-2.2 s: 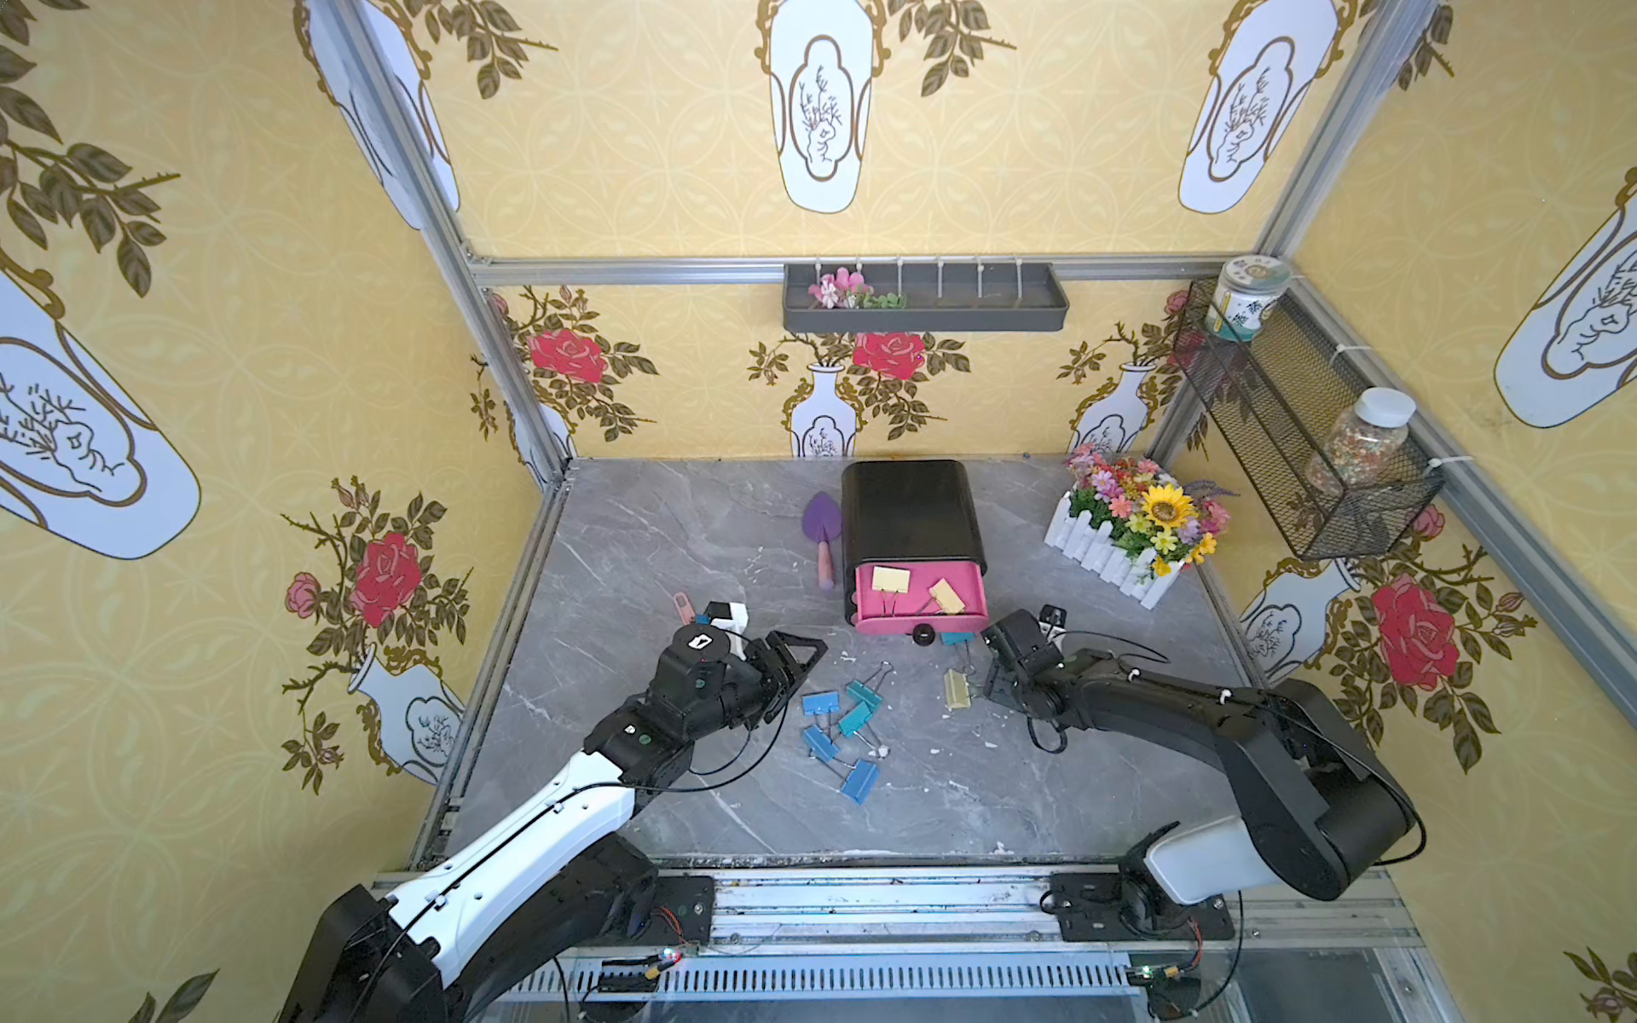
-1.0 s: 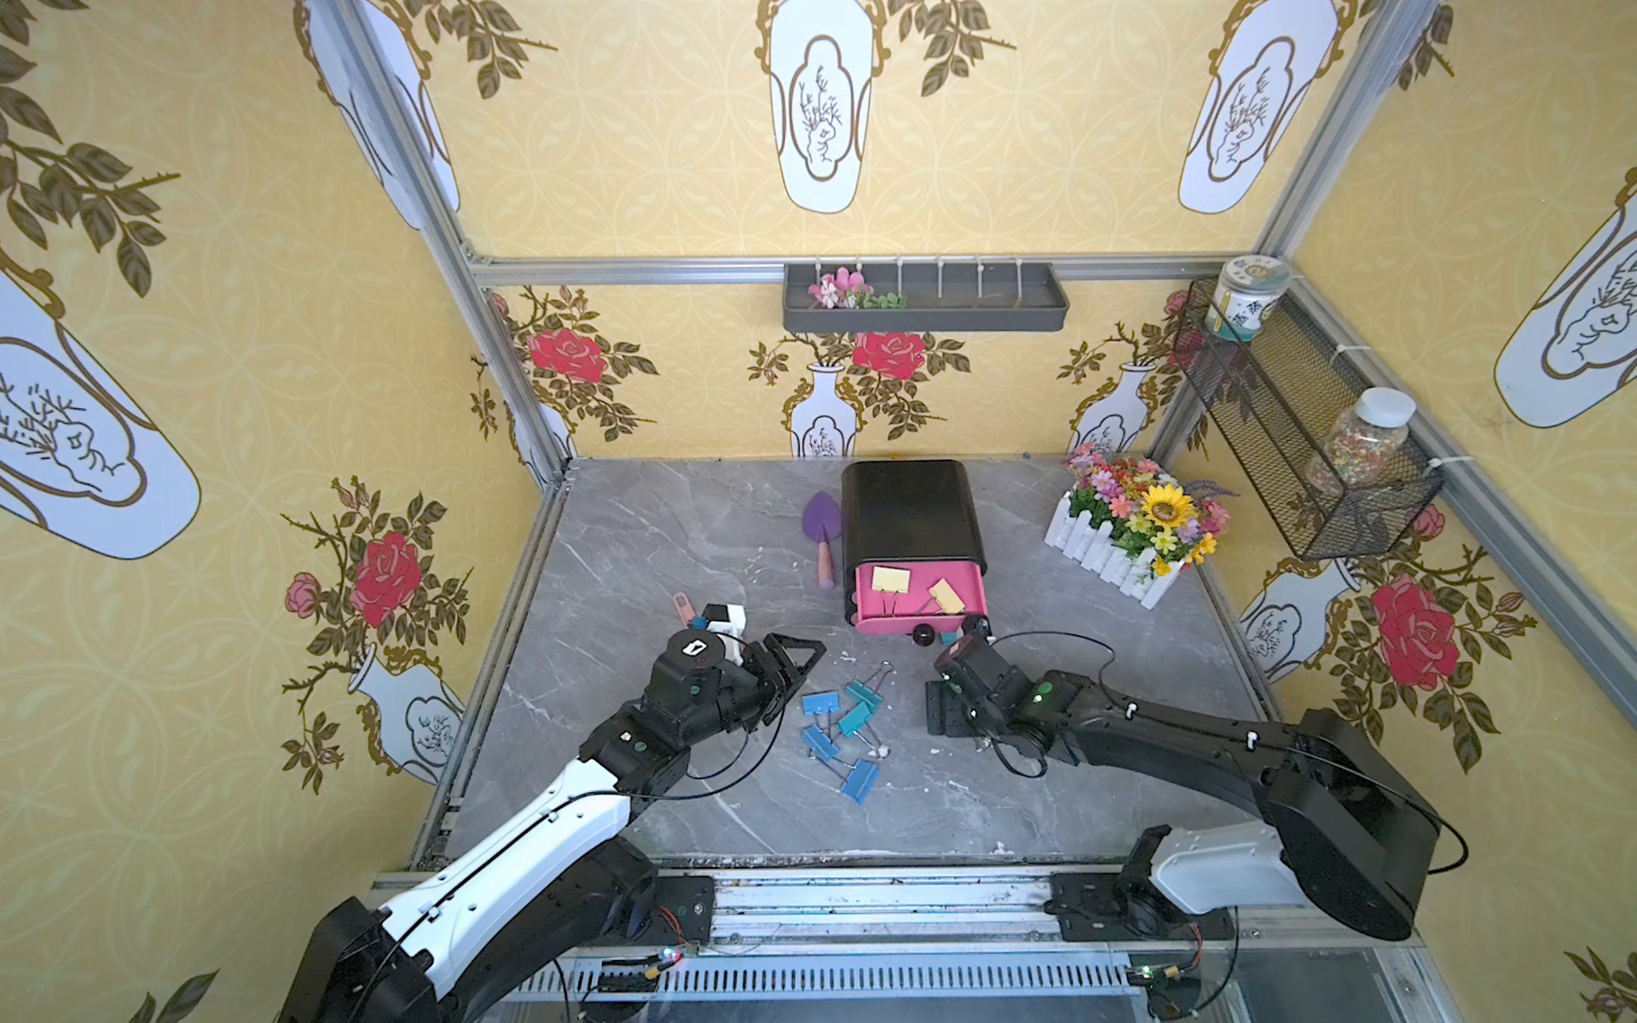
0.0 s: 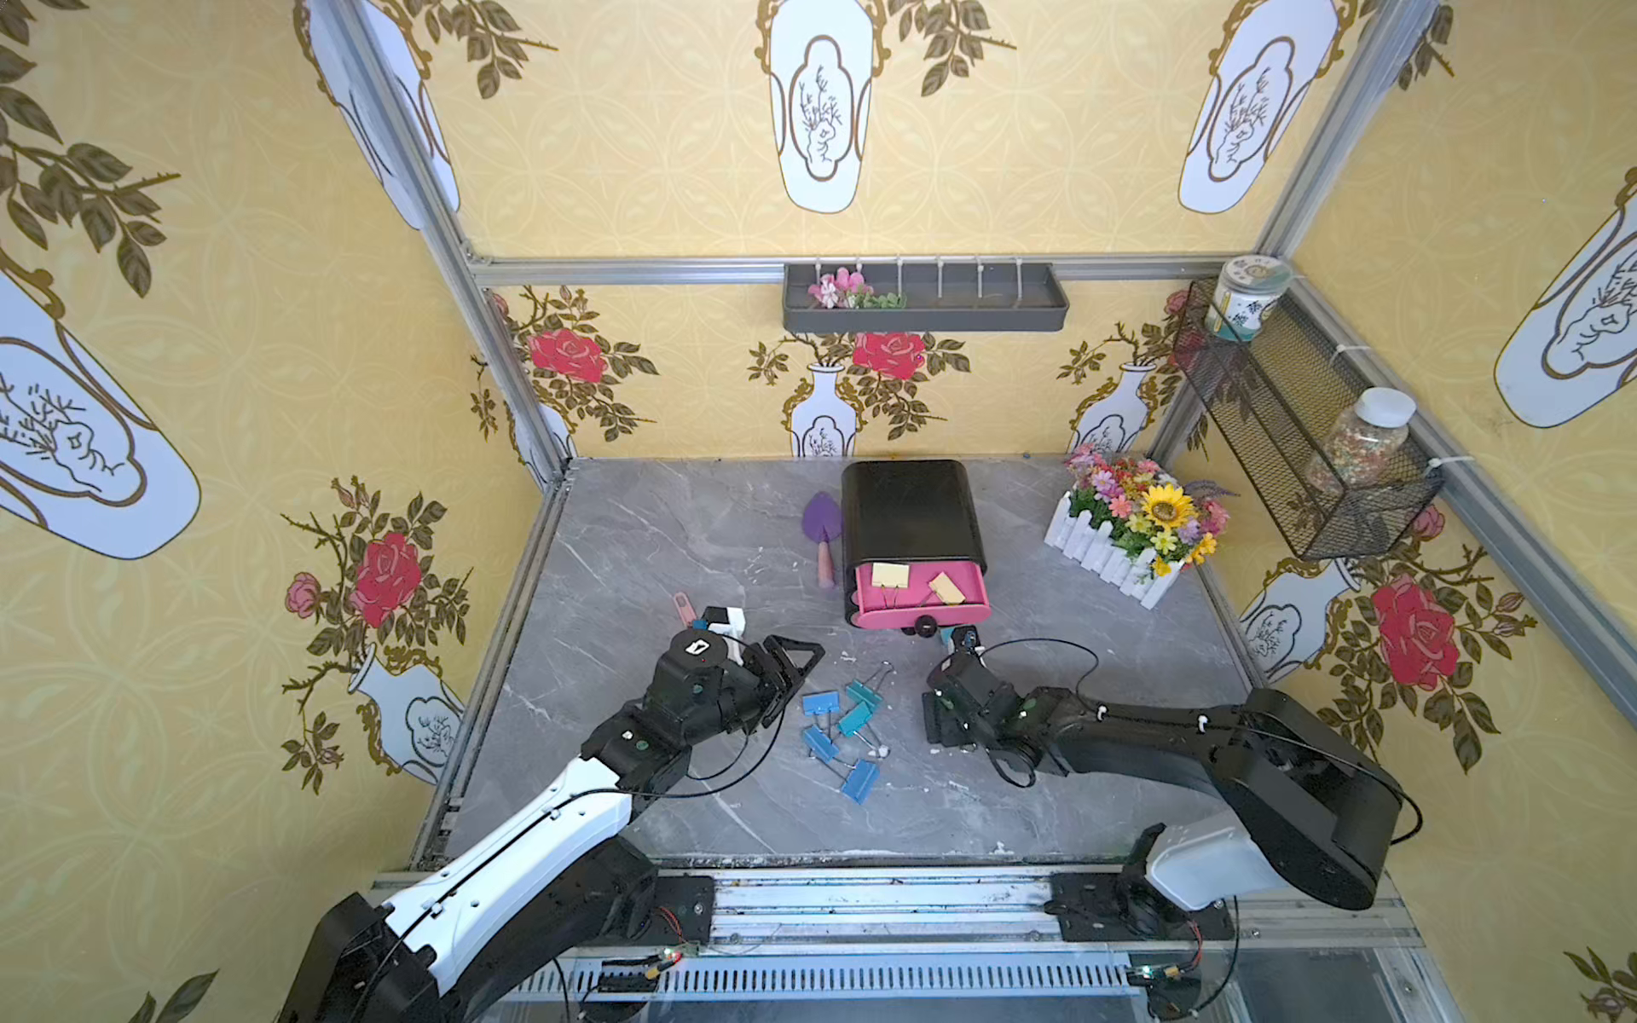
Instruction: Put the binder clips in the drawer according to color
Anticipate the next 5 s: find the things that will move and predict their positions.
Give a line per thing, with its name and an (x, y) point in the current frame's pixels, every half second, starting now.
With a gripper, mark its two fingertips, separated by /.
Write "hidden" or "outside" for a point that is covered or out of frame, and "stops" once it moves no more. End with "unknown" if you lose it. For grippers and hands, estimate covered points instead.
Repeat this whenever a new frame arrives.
yellow binder clip: hidden hidden hidden (972, 711) (973, 659) (975, 606) hidden hidden hidden hidden hidden
robot's right gripper: (929, 708)/(981, 702) (931, 703)/(985, 699) (950, 703)/(978, 702) (956, 725)/(988, 724) (967, 680)/(1003, 678) (944, 587)/(979, 591) (924, 573)/(954, 586) (929, 567)/(956, 586) stops

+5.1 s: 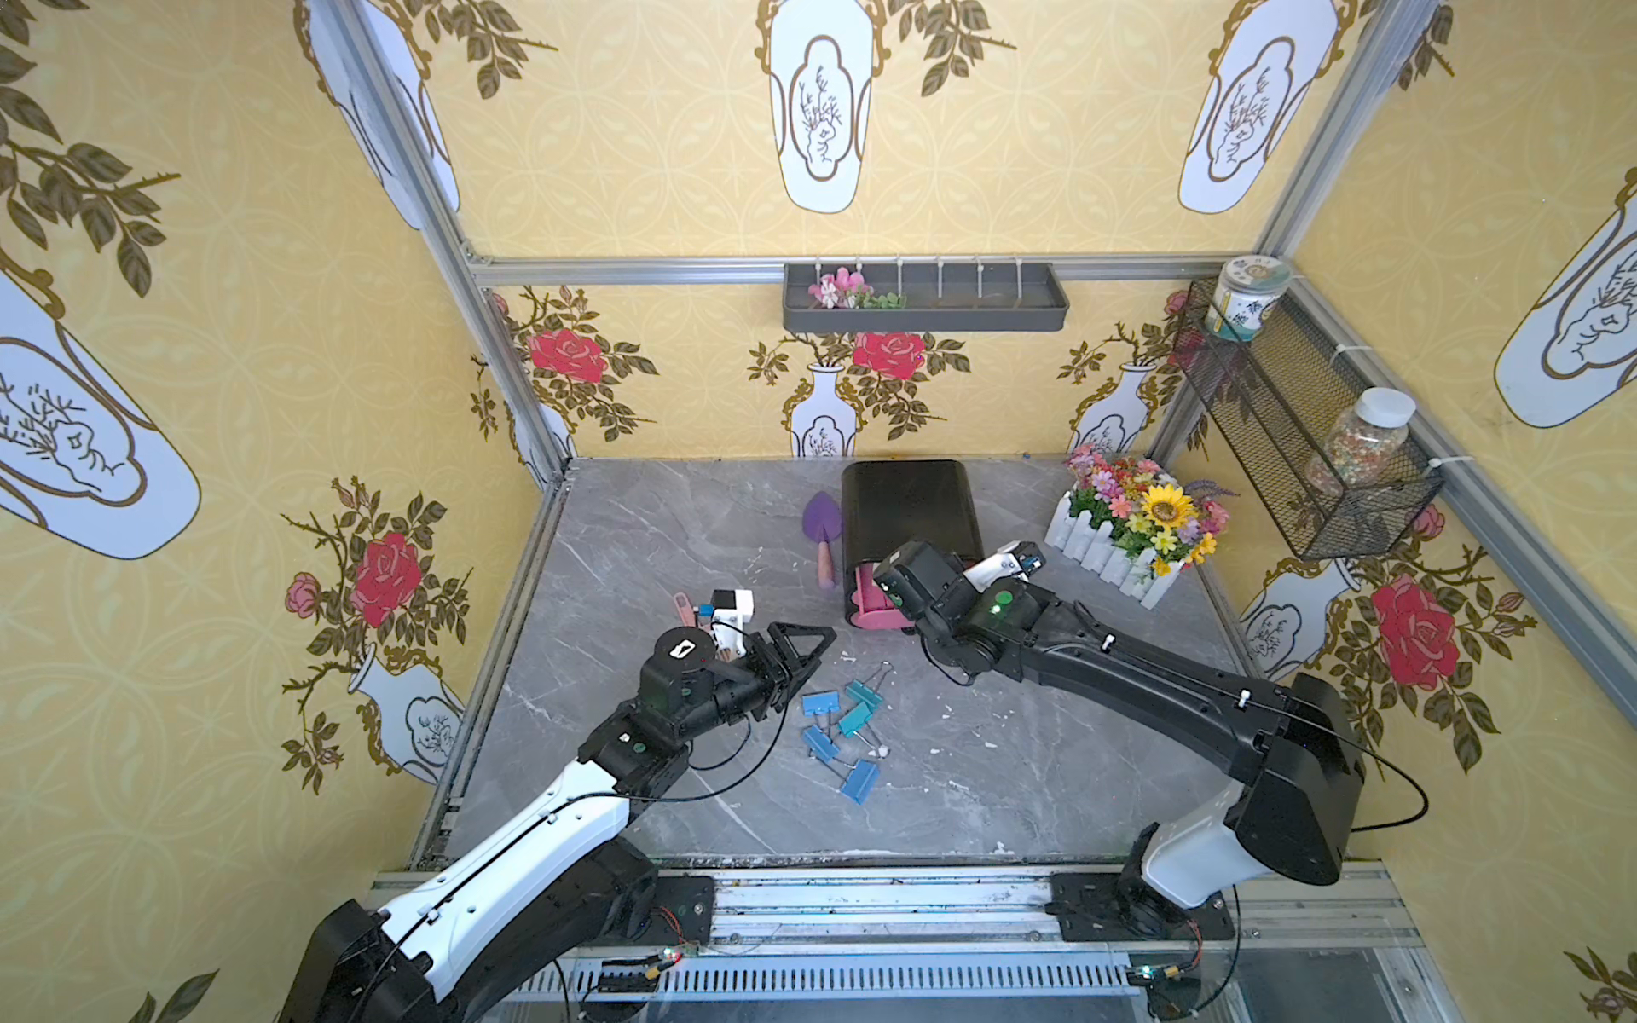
pink drawer with black knob: (918, 593) (918, 593) (918, 595) (918, 596) (918, 596) (918, 596) (915, 578) (911, 554) (905, 540) stops
robot's left gripper: (819, 659)/(834, 634) (817, 658)/(832, 633) (816, 659)/(830, 633) (818, 654)/(832, 629) (816, 643)/(833, 619) (800, 648)/(819, 623) (801, 652)/(821, 626) (800, 656)/(819, 630) (798, 661)/(817, 635) (798, 655)/(819, 628) (830, 639)/(867, 621)
robot's right gripper: (937, 562)/(955, 591) (940, 557)/(956, 587) (933, 544)/(957, 589) (940, 524)/(970, 563) (986, 628)/(995, 633) (959, 657)/(962, 658) (938, 622)/(941, 624) (928, 594)/(930, 596) (920, 582)/(923, 585) (942, 579)/(973, 596) (973, 588)/(1027, 609)

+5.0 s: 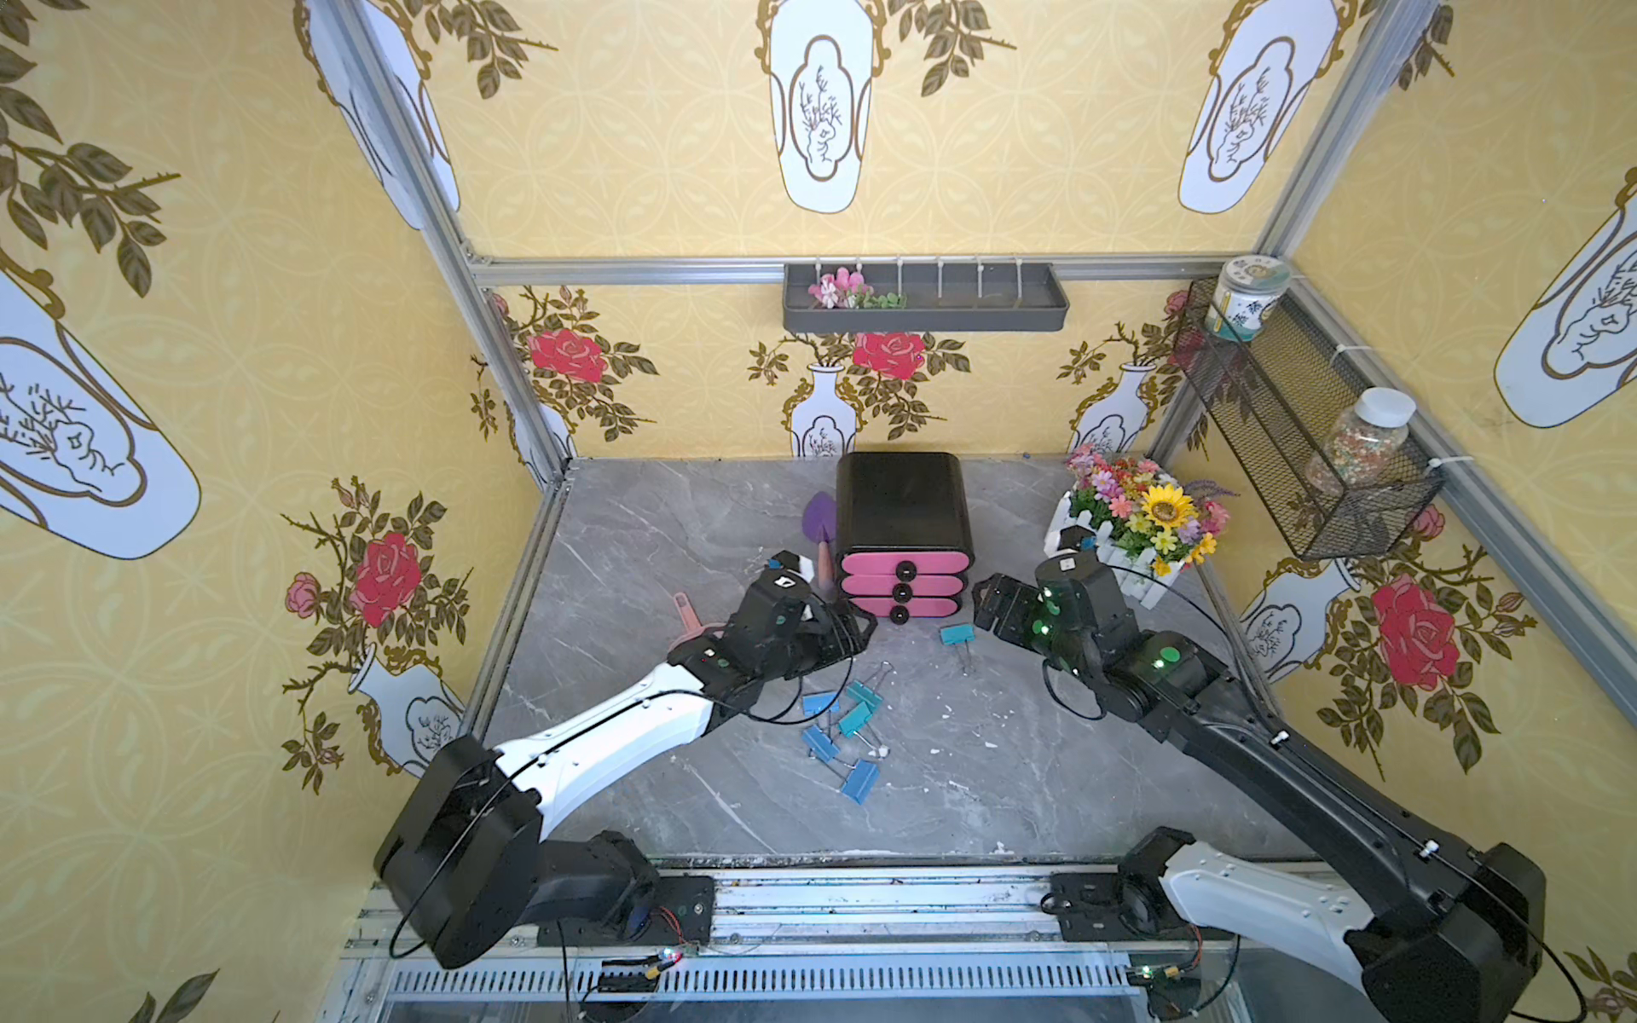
pink drawer with black knob: (900, 565) (900, 565) (900, 565) (900, 565) (901, 572) (904, 588) (905, 598) stops
robot's left gripper: (838, 637)/(876, 621) (889, 605)/(936, 609) (887, 595)/(924, 599) (892, 591)/(923, 594) (897, 596)/(918, 597) (899, 622)/(920, 623) (898, 636)/(919, 637) (881, 644)/(921, 645) (873, 651)/(918, 653) (795, 657)/(844, 644) (740, 678)/(780, 650)
robot's right gripper: (976, 588)/(1030, 609) (1027, 605)/(1086, 629) (1036, 607)/(1095, 631) (1037, 610)/(1097, 634) (1039, 620)/(1099, 643) (1033, 629)/(1093, 653) (1025, 633)/(1084, 656) (1024, 634)/(1082, 658) (1018, 633)/(1077, 656) (896, 694)/(949, 684) (819, 731)/(869, 716)

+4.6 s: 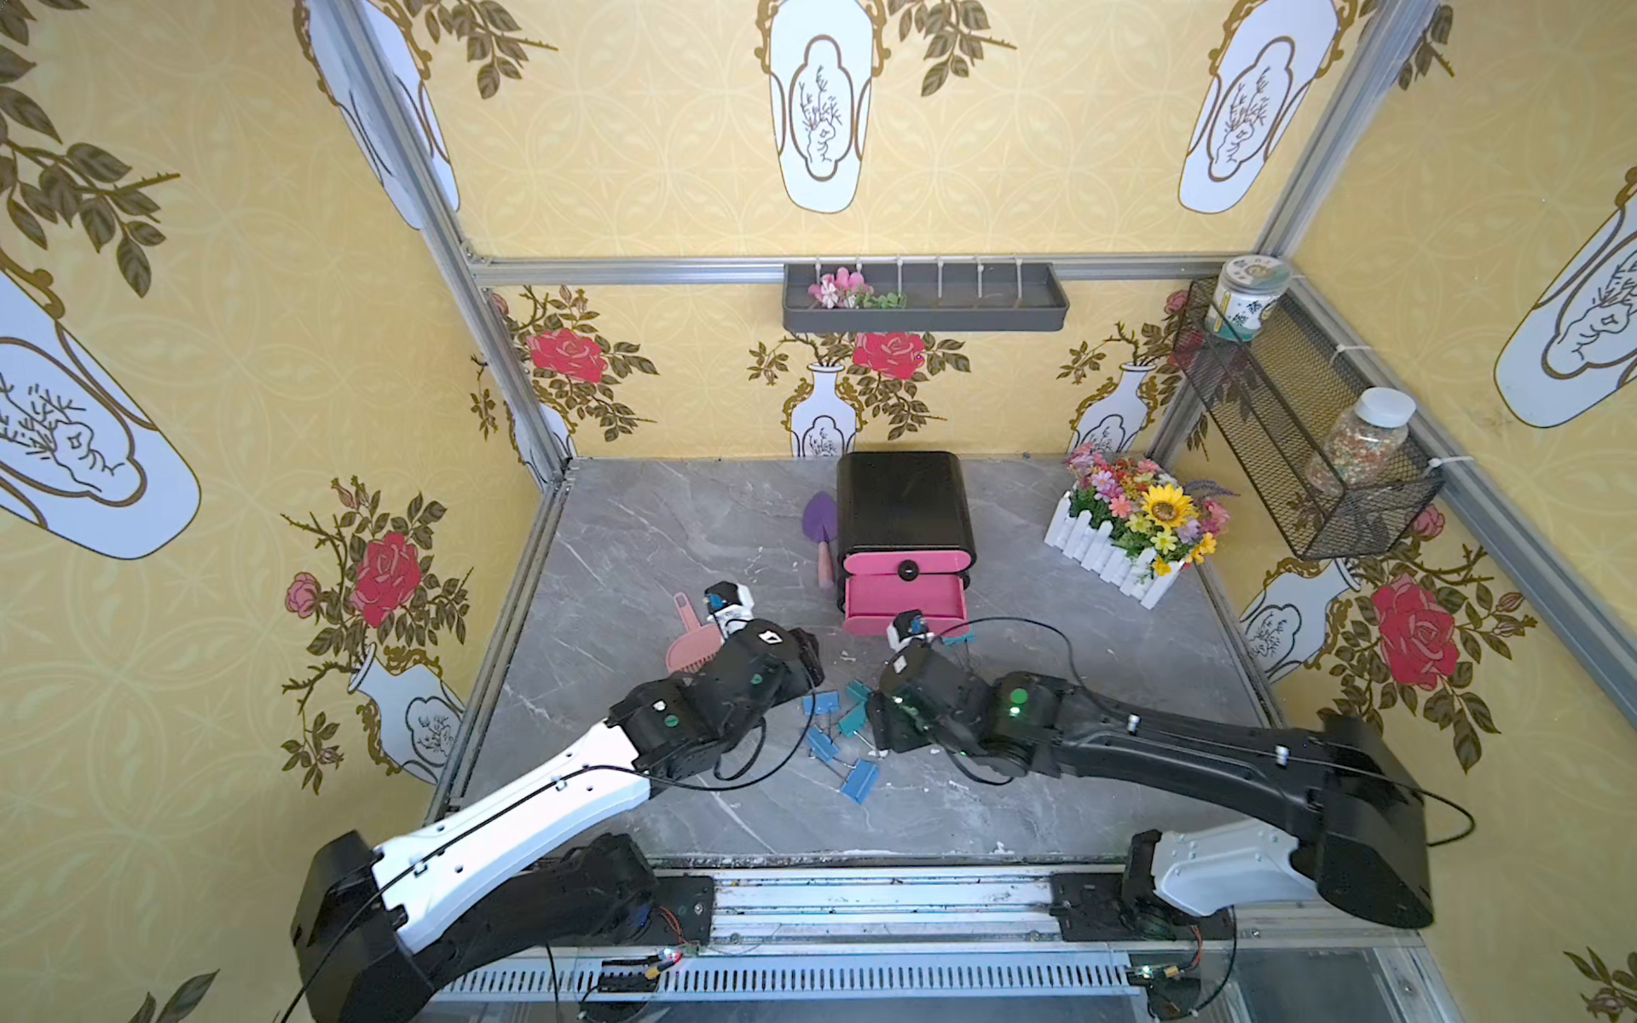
teal binder clip: (857, 719) hidden hidden hidden hidden hidden hidden hidden hidden hidden (941, 611)
robot's left gripper: (769, 661)/(816, 642) (740, 679)/(779, 651) (747, 681)/(785, 653) (751, 683)/(788, 655) (755, 679)/(792, 652) (758, 678)/(794, 651) (763, 676)/(799, 649) (768, 670)/(803, 642) (772, 670)/(807, 643) stops
robot's right gripper: (867, 709)/(918, 696) (821, 731)/(871, 716) (826, 735)/(875, 717) (823, 724)/(863, 707) (831, 726)/(863, 711) (844, 737)/(876, 722) (867, 711)/(901, 699) (873, 593)/(908, 590) (856, 601)/(890, 599) (867, 594)/(901, 599) (914, 598)/(946, 615)

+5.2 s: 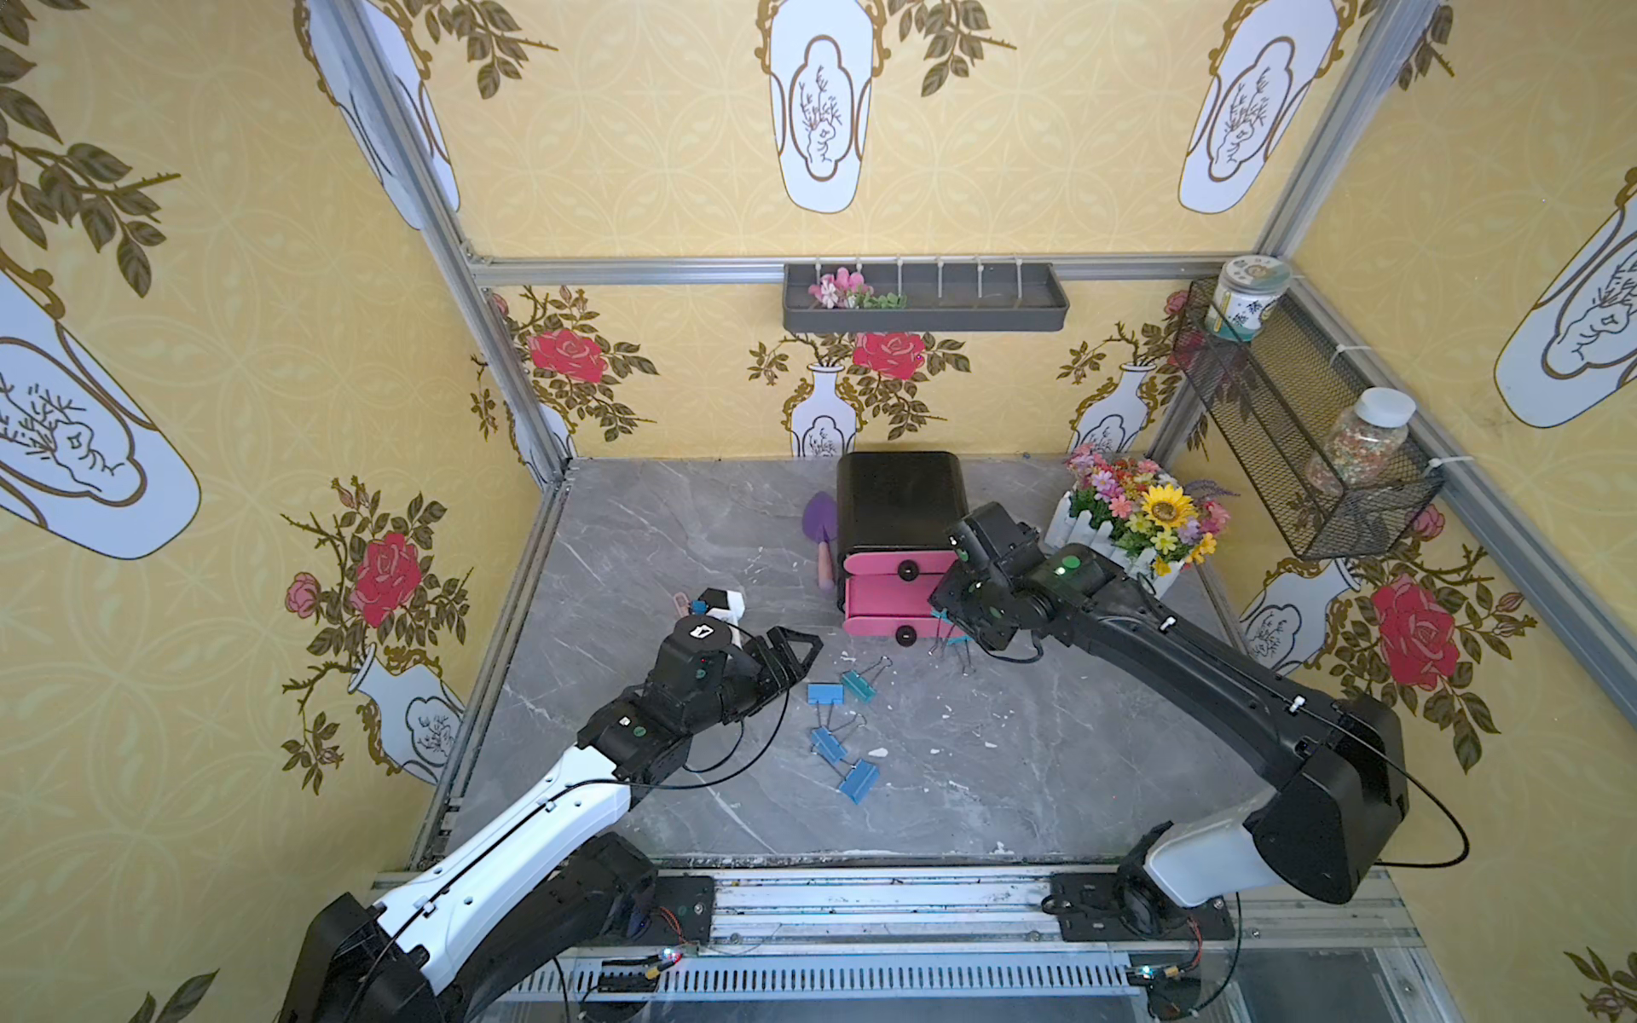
robot's left gripper: (787, 666)/(820, 642) (793, 663)/(824, 640) (796, 664)/(825, 641) (798, 666)/(827, 643) (798, 667)/(827, 644) (799, 662)/(828, 639) (791, 660)/(823, 636) (778, 671)/(811, 645) (769, 684)/(803, 657) stops
robot's right gripper: (935, 596)/(965, 619) (949, 596)/(966, 630) (935, 591)/(940, 628) (927, 584)/(930, 620) (923, 569)/(927, 624) (929, 536)/(938, 591) (956, 596)/(1002, 625) (910, 695)/(958, 692) (844, 716)/(888, 707) (816, 702)/(868, 692) (805, 702)/(862, 689)

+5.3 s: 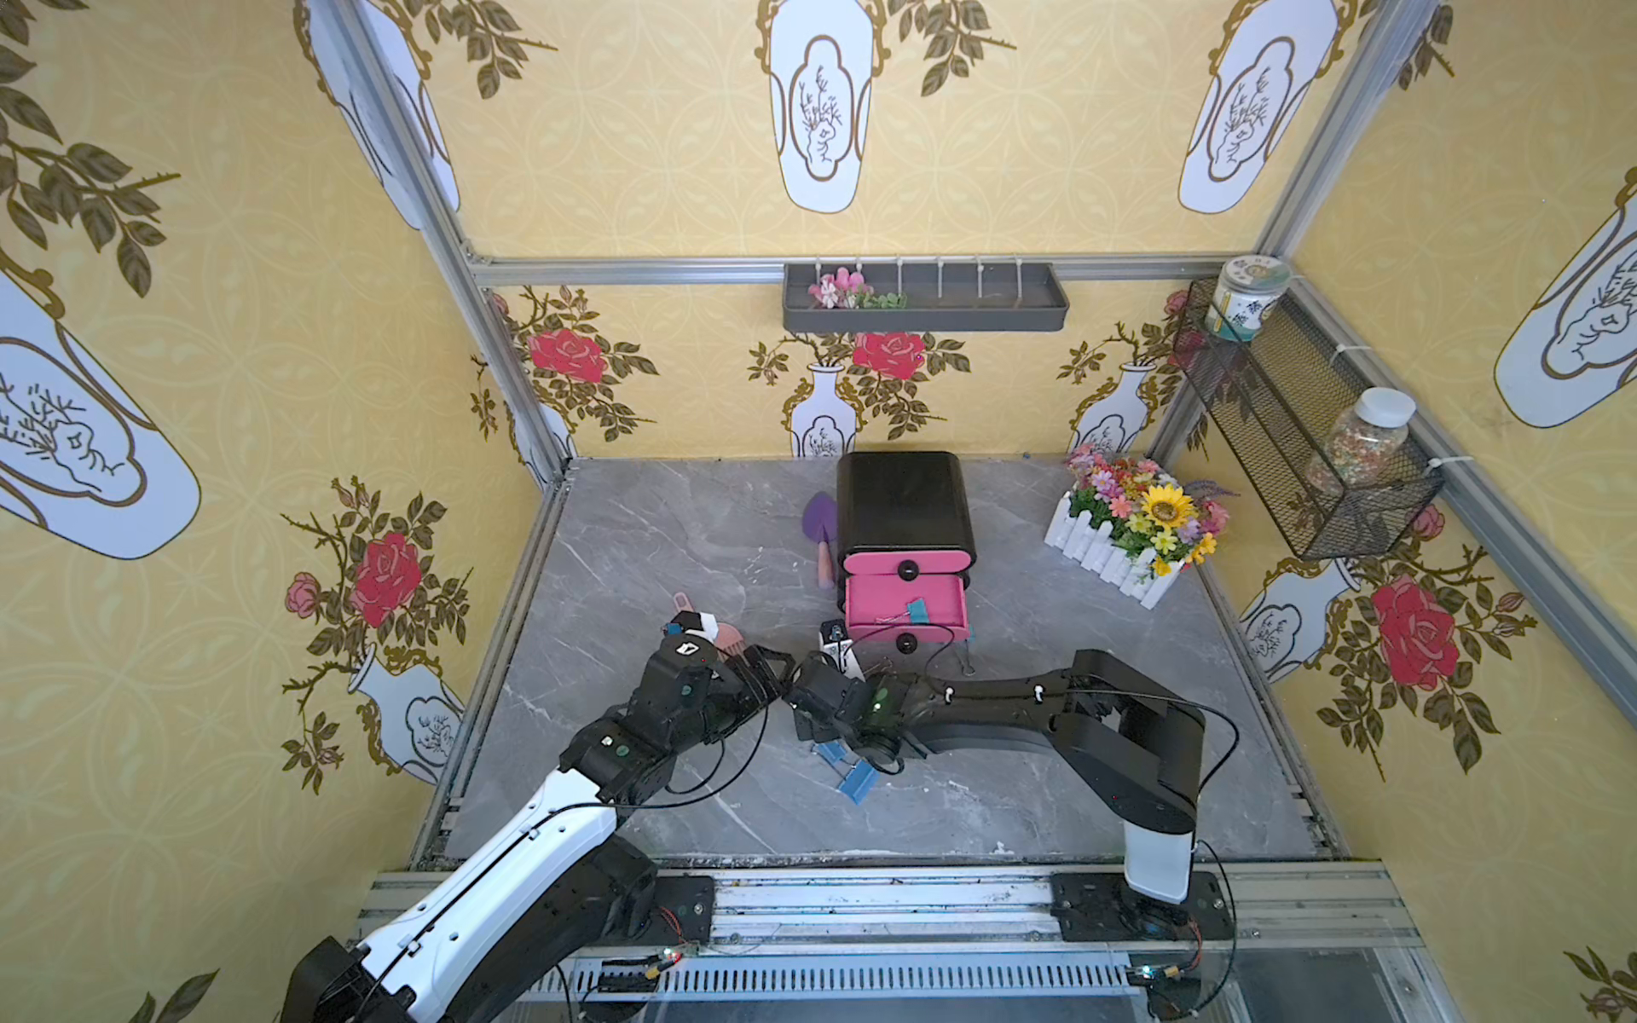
robot's right gripper: (804, 702)/(862, 689) (796, 713)/(854, 700) (765, 739)/(823, 722) (802, 696)/(844, 675) (803, 730)/(834, 686) (811, 735)/(835, 686) (817, 740)/(841, 692) (805, 719)/(829, 675) stops

